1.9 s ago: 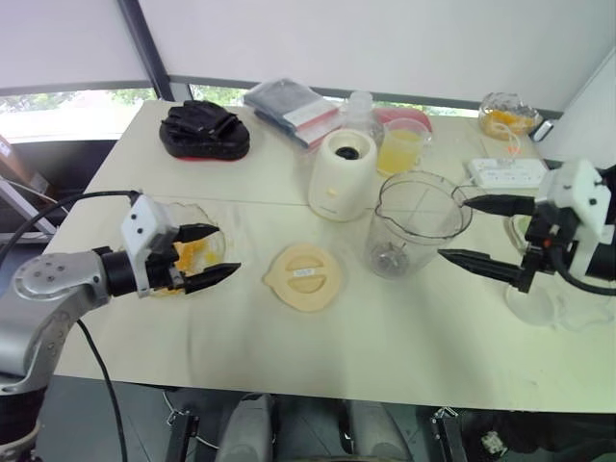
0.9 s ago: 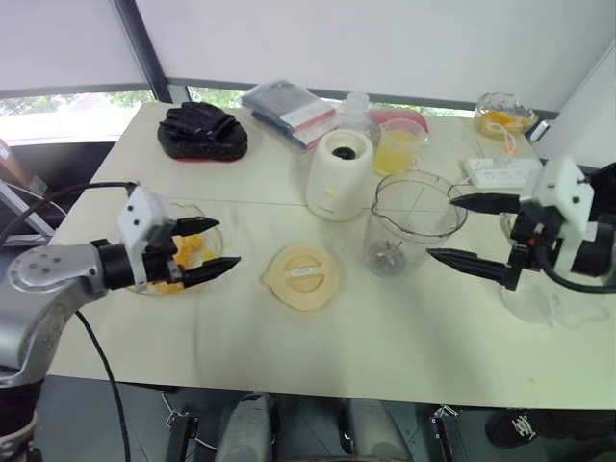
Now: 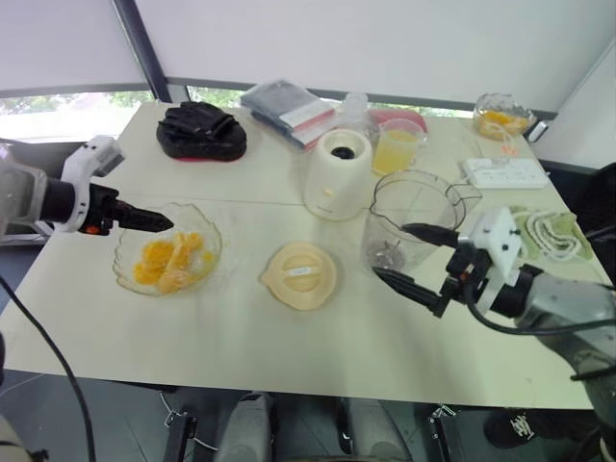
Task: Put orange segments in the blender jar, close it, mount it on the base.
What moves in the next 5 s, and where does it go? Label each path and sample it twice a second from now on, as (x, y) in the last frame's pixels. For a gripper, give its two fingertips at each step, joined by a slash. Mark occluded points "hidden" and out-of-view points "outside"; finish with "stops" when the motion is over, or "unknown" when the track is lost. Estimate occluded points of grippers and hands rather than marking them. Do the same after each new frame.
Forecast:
peeled orange segment: (180, 256) (180, 256) (180, 256) (180, 256) (180, 256) (183, 253) (196, 240) (210, 223) (239, 146) (379, 109) (429, 162)
left gripper: (164, 218)/(174, 225) (175, 261)/(180, 267) (187, 260)/(190, 267) (188, 258)/(191, 264) (190, 255)/(192, 261) (193, 251)/(195, 255) (203, 234)/(206, 238) (216, 214)/(218, 217) (242, 137)/(245, 140) (387, 99)/(391, 103) (441, 152)/(445, 156)
right gripper: (400, 227)/(372, 268) (398, 237)/(363, 276) (397, 235)/(362, 276) (397, 233)/(364, 275) (397, 230)/(366, 274) (394, 229)/(366, 273) (393, 227)/(368, 272) (393, 226)/(370, 270) (415, 230)/(387, 272) (428, 245)/(393, 282) (449, 268)/(408, 299)

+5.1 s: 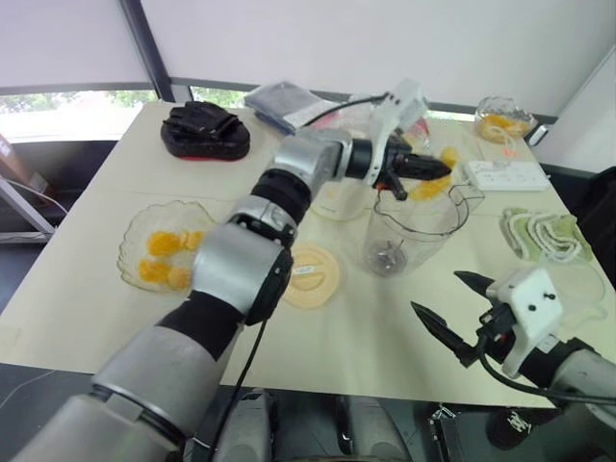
peeled orange segment: (435, 177) (381, 253) stops
left gripper: (448, 167)/(451, 171) (419, 188)/(436, 208) (367, 200)/(378, 223) (330, 232)/(334, 262) (348, 253)/(349, 286) (354, 265)/(354, 302) (352, 267)/(354, 304) (349, 267)/(352, 305) (347, 266)/(351, 304) (345, 263)/(349, 302) (345, 262)/(348, 300)
right gripper: (453, 272)/(411, 302) (458, 275)/(413, 304) (500, 270)/(448, 291) (556, 265)/(496, 274) (613, 293)/(559, 298) (614, 317)/(582, 321) (614, 313)/(575, 318) (614, 308)/(573, 313) (612, 300)/(580, 305) (598, 298)/(581, 302) (593, 297)/(584, 300)

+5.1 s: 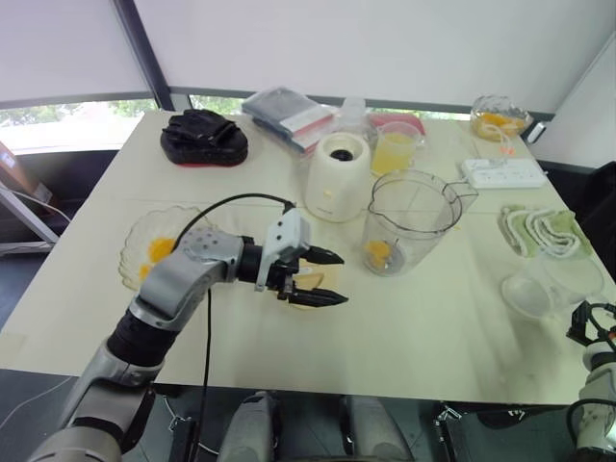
translucent plastic measuring jug: (552, 287) (555, 287) (566, 290) (567, 282) (564, 236) (557, 174) (542, 117) (522, 104) (500, 120) (481, 149) (469, 166)
left gripper: (345, 262)/(348, 299) (345, 262)/(349, 299) (346, 262)/(350, 299) (346, 260)/(350, 298) (344, 254)/(350, 291) (346, 250)/(351, 287) stops
right gripper: (593, 297)/(585, 300) (599, 295)/(593, 297) (610, 299)/(605, 301) (612, 288)/(606, 290) (614, 233)/(609, 234) (614, 156)/(613, 157) (614, 84)/(610, 86) (603, 57)/(593, 58) (573, 60)/(565, 64) (527, 89)/(519, 98) (497, 111)/(492, 119)

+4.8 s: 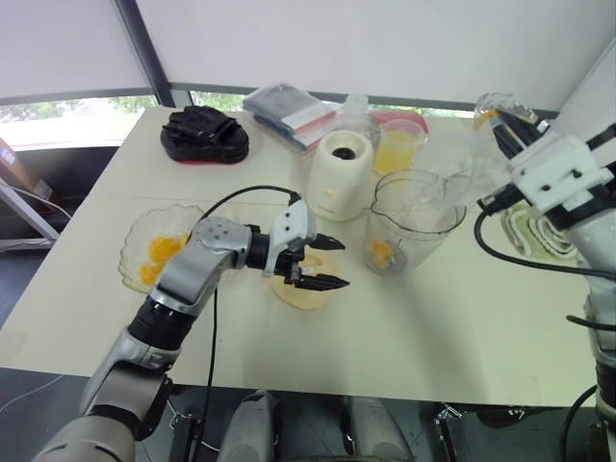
translucent plastic measuring jug: (469, 166) (469, 167) (543, 166) (565, 224) (551, 267) (547, 276) stops
left gripper: (346, 247)/(349, 283) (346, 247)/(349, 283) (346, 247)/(348, 284) (342, 247)/(347, 282) (338, 235)/(345, 270) (332, 233)/(340, 268) (329, 238)/(338, 273) (329, 241)/(338, 275) (332, 241)/(340, 276) (338, 244)/(346, 279) (337, 238)/(344, 272)
right gripper: (497, 111)/(491, 118) (499, 113)/(493, 120) (611, 126)/(603, 129) (614, 221)/(607, 221) (601, 271)/(594, 273) (598, 280)/(591, 282) (597, 287)/(586, 290) (598, 295)/(578, 296) (600, 303)/(570, 299) (613, 305)/(579, 299) (574, 311)/(537, 302)

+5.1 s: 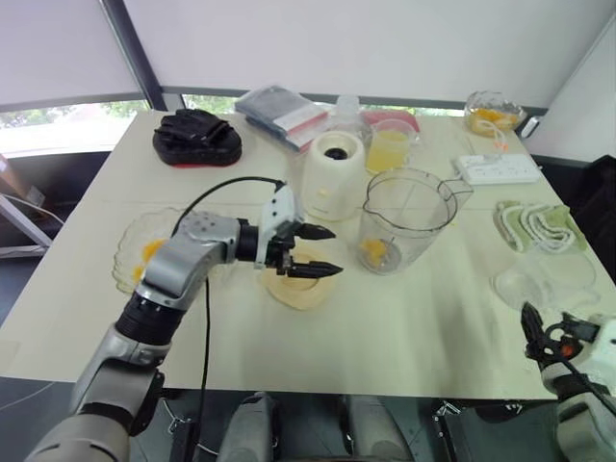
peeled orange segment: (372, 251) (376, 252) (380, 252) (382, 252) (382, 252) (382, 252) (382, 252) (382, 252) (392, 249) (384, 252) (380, 252)
clear blender jar: (405, 218) (409, 219) (414, 220) (417, 220) (417, 220) (417, 220) (417, 220) (417, 220) (440, 225) (420, 221) (416, 220)
beige blender lid: (298, 276) (301, 276) (303, 275) (304, 275) (298, 272) (292, 269) (279, 241) (341, 172) (384, 173) (345, 171) (327, 170)
translucent plastic measuring jug: (545, 279) (549, 282) (555, 285) stops
left gripper: (336, 236)/(344, 269) (316, 241)/(320, 271) (298, 249)/(298, 276) (292, 253)/(289, 278) (295, 255)/(293, 275) (298, 256)/(296, 272) (291, 234)/(291, 244) (350, 170)/(350, 177) (395, 169)/(394, 176) (354, 168)/(354, 175) (339, 168)/(339, 175)
right gripper: (564, 313)/(526, 302) (500, 292)/(465, 296) (452, 273)/(421, 284) (425, 261)/(396, 276) (426, 260)/(396, 275) (427, 260)/(397, 275) (429, 268)/(400, 282) (435, 276)/(407, 288) (467, 269)/(434, 279) (493, 265)/(459, 272) (503, 234)/(471, 239)

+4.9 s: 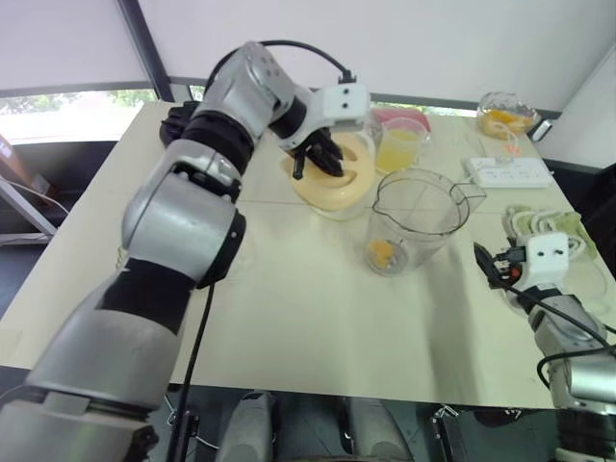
peeled orange segment: (380, 252) (380, 252) (380, 252) (376, 251) (369, 249) (342, 253) (336, 254) stops
clear blender jar: (416, 220) (416, 220) (413, 219) (409, 219) (402, 218) (366, 221) (356, 222) stops
beige blender lid: (331, 171) (312, 166) (309, 166) (309, 166) (314, 158) (344, 153) (365, 180) (367, 192) (358, 190) (354, 195) (354, 204)
translucent plastic measuring jug: (558, 287) (558, 287) (553, 285) (549, 282) (544, 280) stops
left gripper: (343, 169)/(343, 176) (323, 164)/(323, 170) (321, 164)/(321, 170) (321, 164)/(321, 170) (326, 154)/(326, 160) (354, 149)/(355, 156) (377, 177)/(377, 184) (379, 189)/(380, 196) (371, 187)/(371, 193) (367, 192)/(367, 198) (366, 200)/(366, 207)
right gripper: (507, 238)/(474, 243) (486, 217)/(459, 225) (473, 215)/(447, 225) (460, 205)/(431, 214) (446, 208)/(425, 213) (409, 213)/(395, 218) (398, 215)/(386, 221) stops

